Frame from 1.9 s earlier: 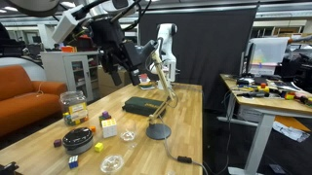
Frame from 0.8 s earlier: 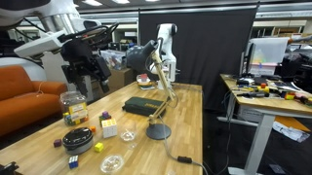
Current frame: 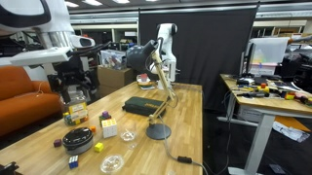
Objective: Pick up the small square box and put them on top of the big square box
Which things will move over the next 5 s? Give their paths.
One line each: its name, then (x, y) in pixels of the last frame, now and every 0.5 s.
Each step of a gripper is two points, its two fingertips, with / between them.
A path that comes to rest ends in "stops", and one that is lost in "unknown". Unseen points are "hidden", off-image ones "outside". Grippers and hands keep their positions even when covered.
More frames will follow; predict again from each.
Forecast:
gripper: (94, 99)/(70, 102) (86, 112)/(60, 116) (82, 115)/(56, 119) (65, 138)/(34, 141) (66, 138)/(36, 141) (66, 148)/(37, 150) (70, 157)/(43, 159) (69, 156)/(42, 158) (73, 152)/(46, 156) (80, 154)/(55, 158) (82, 159)/(57, 162)

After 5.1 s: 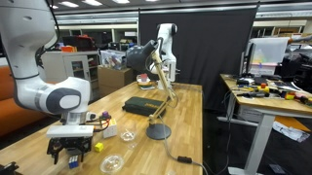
small Rubik's cube: (73, 162) (69, 163) (78, 149) (82, 131) (72, 119) (74, 119) (91, 109) (99, 112) (103, 116) (106, 116) (108, 118)
gripper: (81, 160)/(57, 162) (76, 163)/(61, 164) (78, 161)/(69, 161) (90, 128)/(83, 130) (76, 121)/(68, 123) (77, 121)/(69, 123) (94, 108)/(88, 110) (105, 112)/(100, 114) (105, 114)/(100, 115) (109, 117)/(104, 119) (113, 118)/(107, 120)

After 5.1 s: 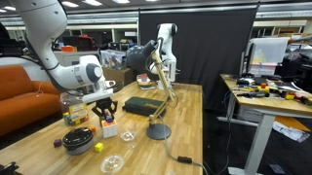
gripper: (113, 119)/(108, 121) (113, 120)/(107, 122) (112, 121)/(105, 123) (115, 120)/(101, 124) (115, 115)/(99, 119) (106, 109)/(90, 114) (89, 113)/(71, 118) (89, 113)/(71, 118) (81, 120)/(62, 125) (80, 123)/(63, 128) (82, 125)/(64, 131)

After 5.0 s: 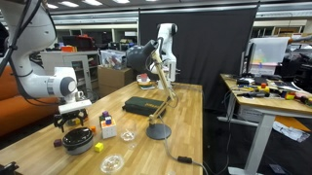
reddish-brown block: hidden hidden hidden hidden hidden (84, 118) (95, 103) (95, 103) (97, 104) (103, 102) (103, 103)
gripper: (82, 125)/(64, 131) (84, 125)/(67, 131) (82, 128)/(65, 134) (78, 131)/(70, 134) (77, 131)/(72, 133) (86, 117)/(81, 119) (100, 101)/(95, 102) (100, 100)/(96, 102) (101, 105)/(96, 106) (107, 103)/(102, 104) (106, 103)/(102, 104)

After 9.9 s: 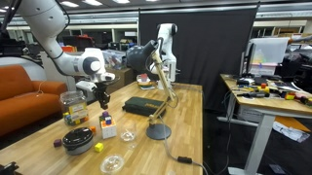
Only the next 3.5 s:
gripper: (106, 108)/(103, 107) (105, 112)/(102, 111) (105, 112)/(102, 111) (105, 112)/(102, 111) (108, 110)/(101, 107) (107, 106)/(98, 103) stops

